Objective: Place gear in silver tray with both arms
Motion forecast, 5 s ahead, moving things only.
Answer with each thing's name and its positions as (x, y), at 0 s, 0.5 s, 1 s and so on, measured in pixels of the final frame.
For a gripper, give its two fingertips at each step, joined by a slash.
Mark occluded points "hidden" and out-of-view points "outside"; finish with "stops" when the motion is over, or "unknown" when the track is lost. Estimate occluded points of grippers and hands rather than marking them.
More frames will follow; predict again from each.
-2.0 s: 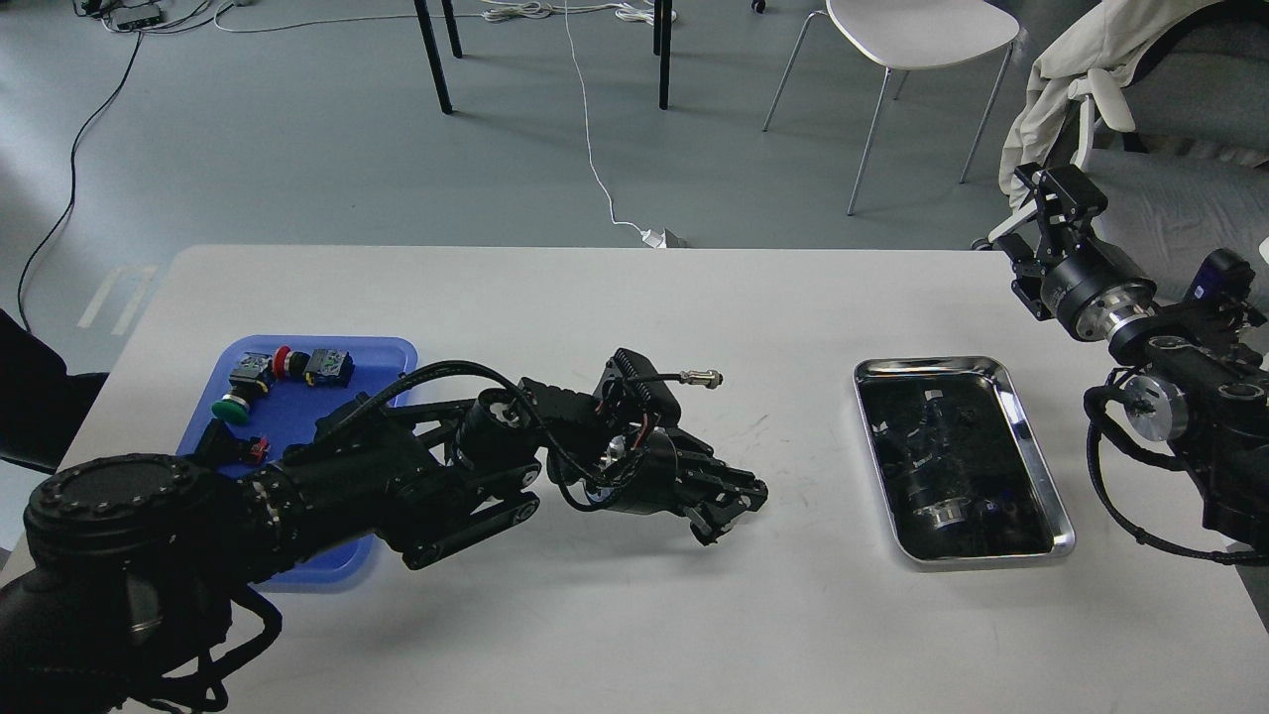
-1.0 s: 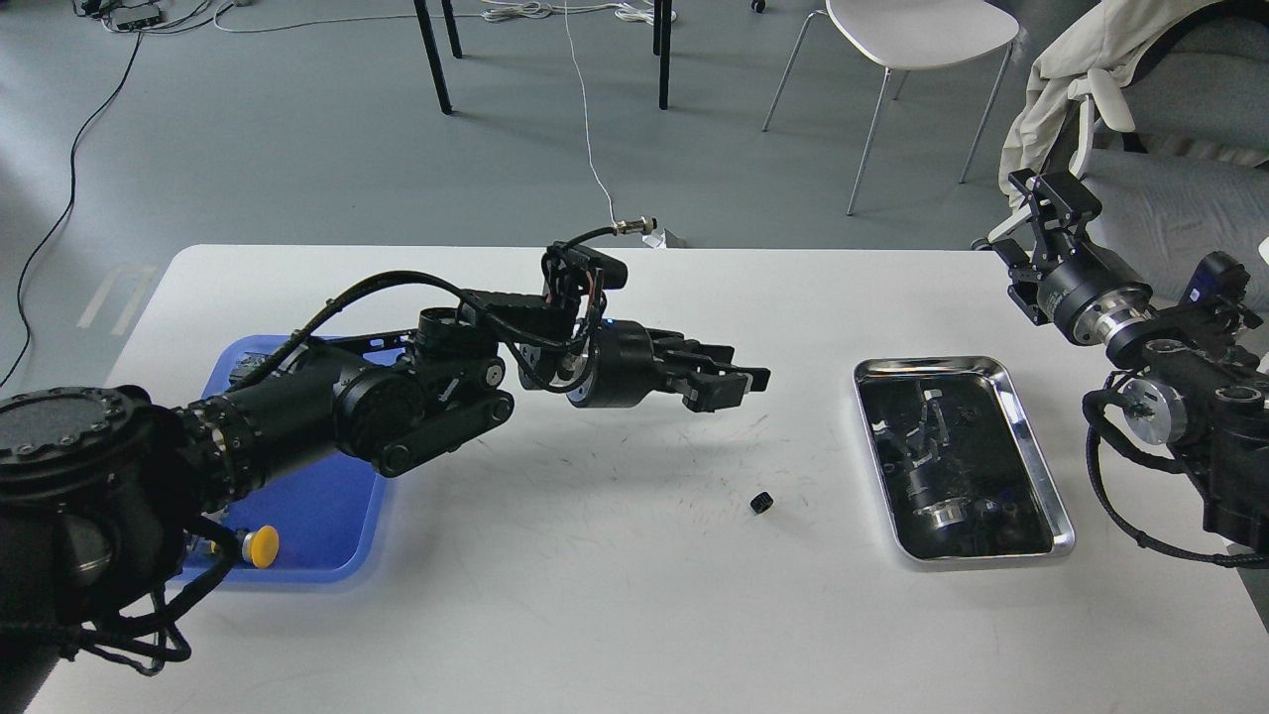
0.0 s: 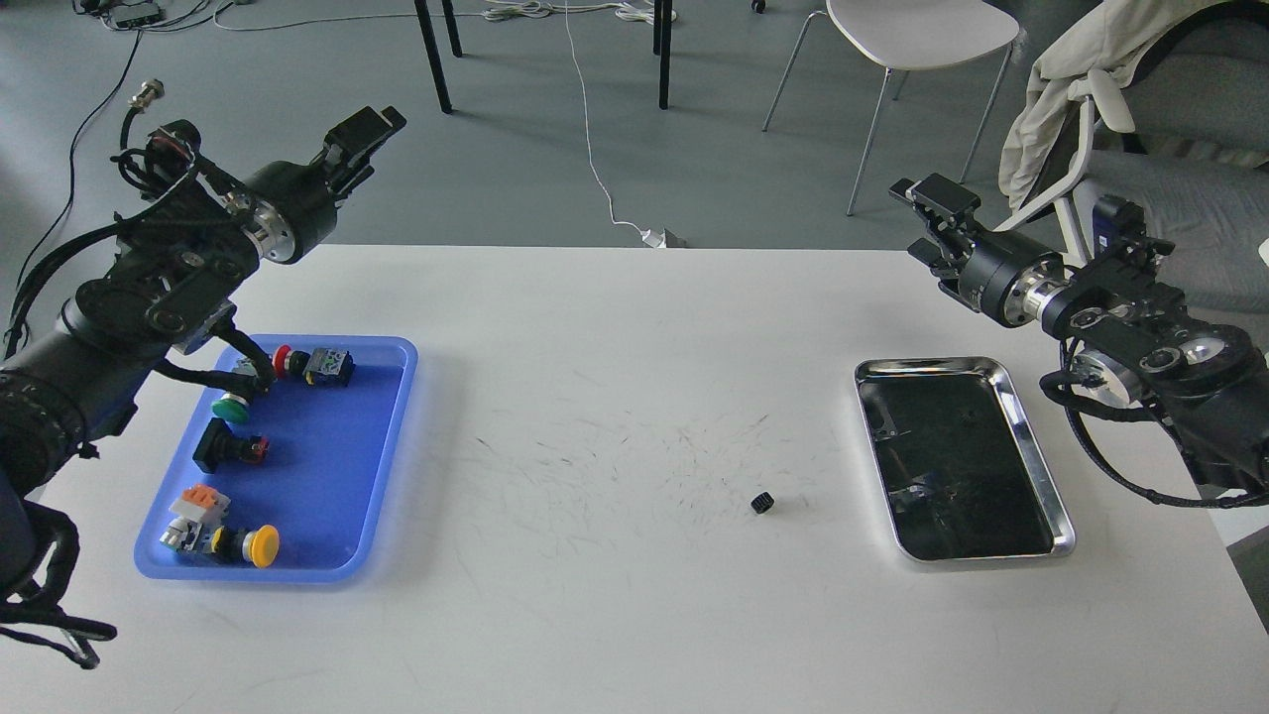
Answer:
robot's left gripper: (392, 116)/(366, 163) (309, 108)/(323, 176) (242, 152)/(265, 220) (244, 158)/(266, 225) (244, 157)/(266, 224) (237, 157)/(260, 224) stops
robot's right gripper: (899, 188)/(915, 244) (817, 203)/(850, 245) (757, 281)/(808, 284) (737, 341)/(782, 300) (732, 387)/(770, 329) (733, 462)/(759, 396) (760, 503)/(776, 439) (779, 523)/(791, 471) (749, 524)/(757, 481) (753, 522)/(760, 479) (768, 525)/(774, 489)

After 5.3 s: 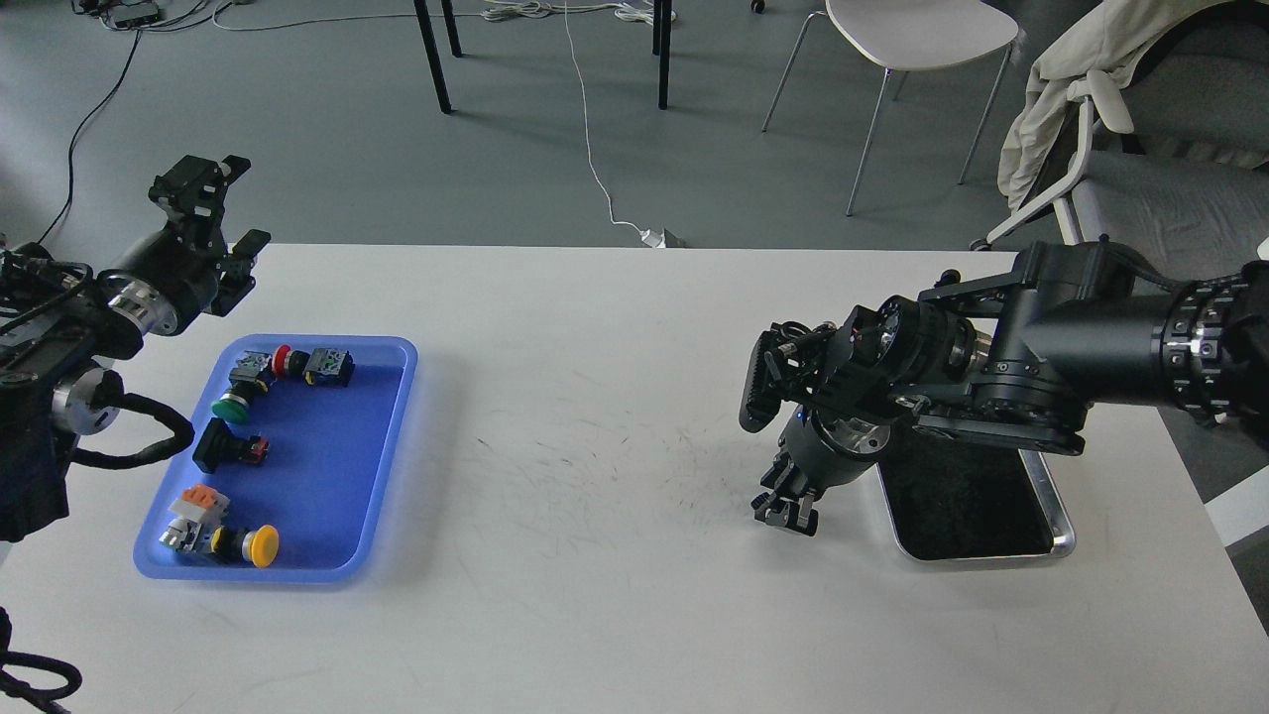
small black gear: (761, 504) (765, 500) (774, 481) (844, 430) (935, 426) (971, 463) (975, 488) (974, 505) stops
robot's left gripper: (232, 165)/(256, 233) (228, 167)/(252, 235) (229, 168)/(253, 236) (236, 184)/(258, 250) (242, 188)/(263, 254) (242, 191)/(263, 257) (241, 192)/(262, 258) (241, 192)/(262, 258) (239, 193)/(255, 259) (237, 195)/(253, 263) (198, 151)/(239, 223)
robot's right gripper: (769, 517)/(773, 492) (769, 508)/(770, 499) (775, 498)/(775, 497) (840, 393)/(841, 392) (951, 424)/(951, 422) (976, 475)/(977, 473) (976, 484)/(988, 461) (963, 459)/(991, 414) (895, 322)/(950, 300) (1040, 88)/(1073, 140) (1123, 125)/(1113, 200)

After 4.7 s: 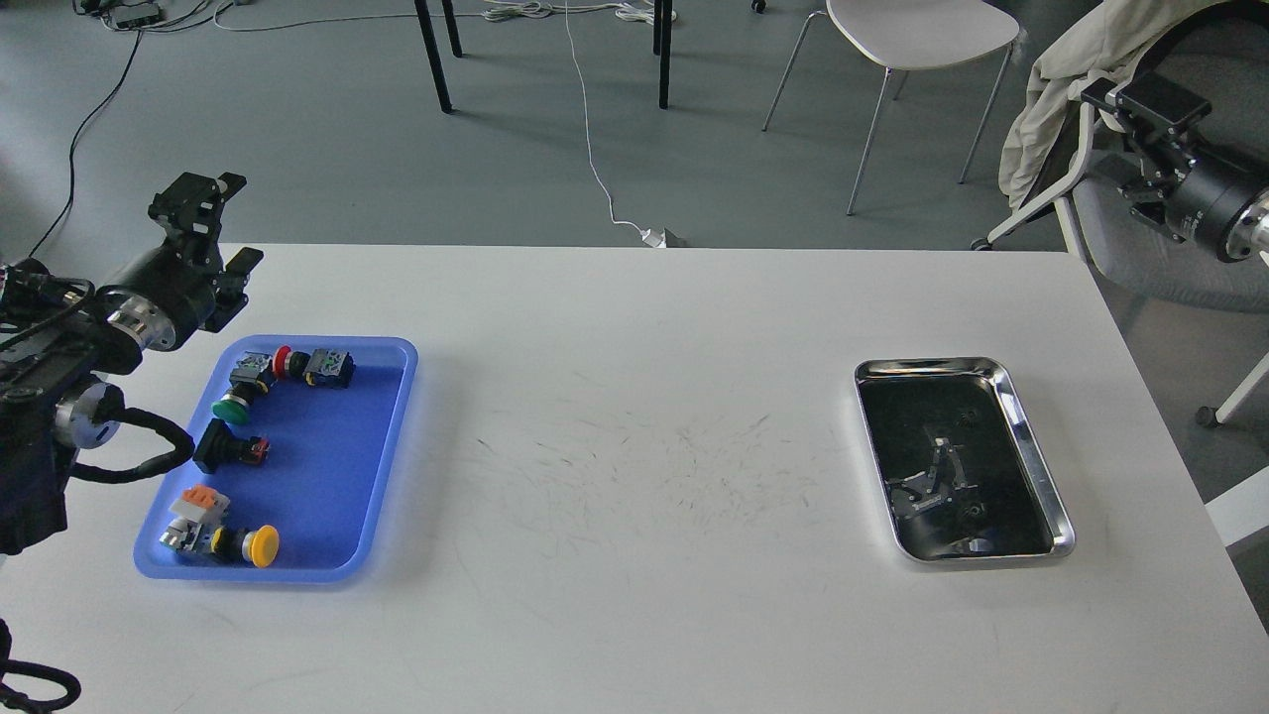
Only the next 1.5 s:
robot's left gripper: (224, 178)/(248, 248) (176, 135)/(230, 205) (182, 127)/(244, 196) (166, 123)/(231, 192)
robot's right gripper: (1097, 94)/(1103, 165) (1105, 148)/(1093, 222) (1108, 168)/(1067, 245) (1085, 158)/(1027, 236)

